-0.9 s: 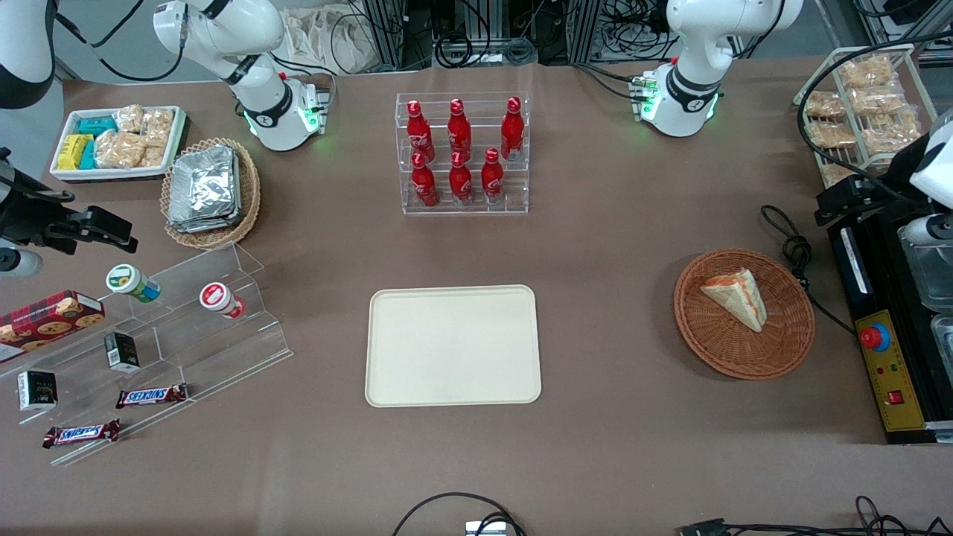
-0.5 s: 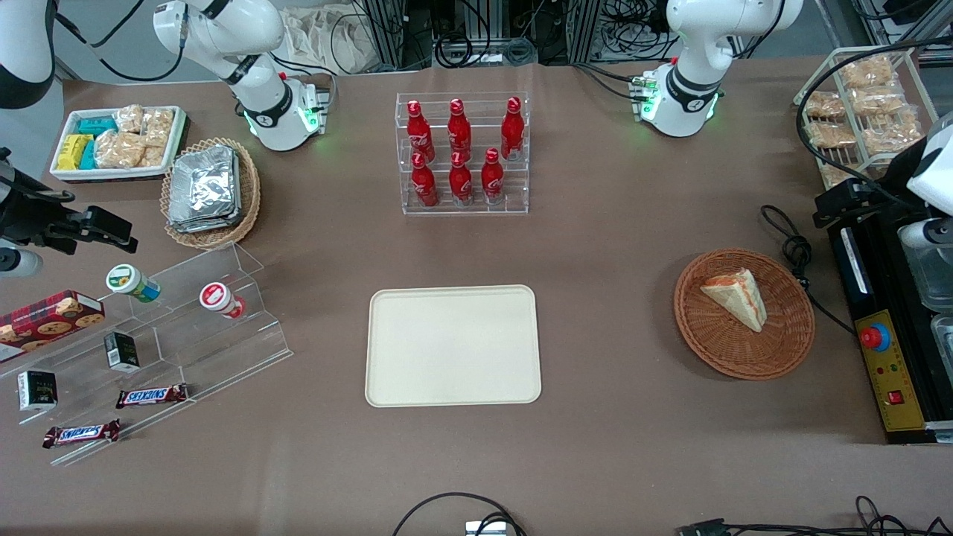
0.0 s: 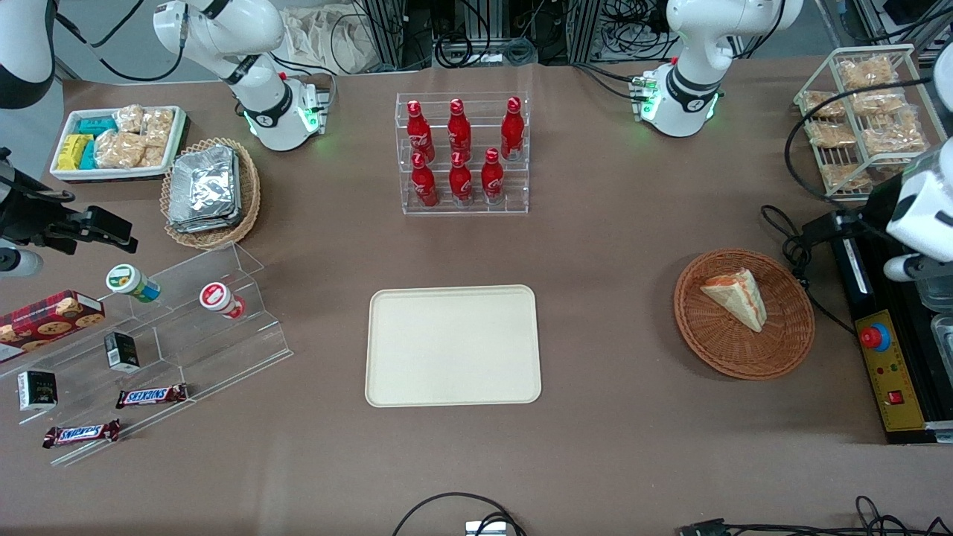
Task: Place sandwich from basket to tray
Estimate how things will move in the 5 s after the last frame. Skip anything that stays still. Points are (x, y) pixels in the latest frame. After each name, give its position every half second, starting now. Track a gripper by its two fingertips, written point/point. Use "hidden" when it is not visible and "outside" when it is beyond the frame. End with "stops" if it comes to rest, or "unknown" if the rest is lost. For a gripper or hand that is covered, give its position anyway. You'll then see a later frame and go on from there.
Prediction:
triangular sandwich: (737, 298) (737, 298) (737, 298) (737, 298) (737, 298) (737, 298) (737, 299) (735, 302) (722, 301) (693, 309) (660, 317)
gripper: (805, 242)/(862, 232) (779, 268)/(823, 248) (756, 282)/(789, 256) (743, 291)/(770, 266) (738, 300)/(761, 274) (735, 303)/(756, 277) (736, 299)/(745, 288) (733, 296)/(739, 291) (722, 287)/(731, 285) (693, 289)/(702, 289) (660, 296)/(669, 296)

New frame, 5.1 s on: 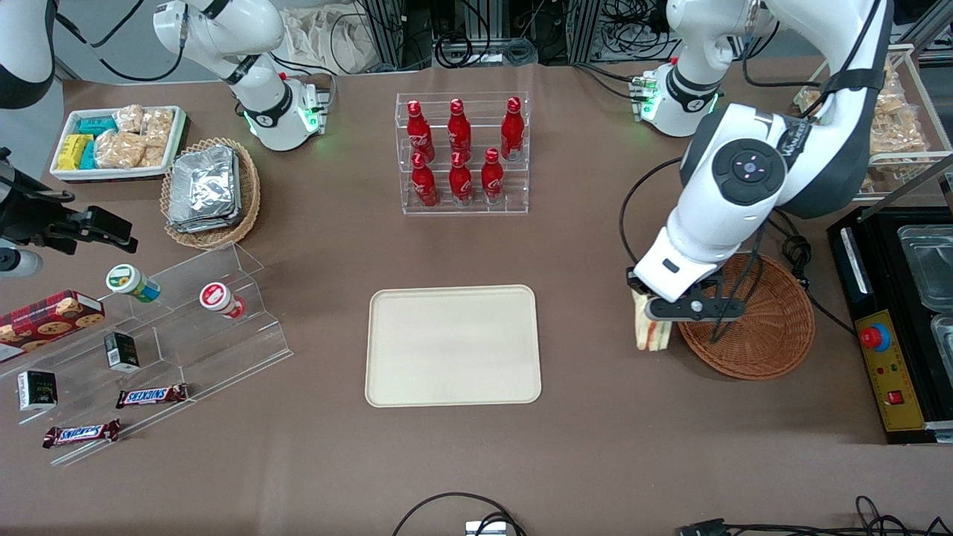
triangular sandwich: (652, 319) (618, 332) (570, 339) (531, 339) (515, 337) stops
gripper: (651, 298)/(660, 298) (614, 312)/(623, 312) (566, 322)/(574, 322) (524, 321)/(533, 322) (507, 323)/(516, 323) (508, 327)/(517, 328) (505, 329)/(520, 330) (487, 342)/(529, 338) (552, 359)/(597, 345) (637, 354)/(685, 331) (718, 322)/(773, 302)

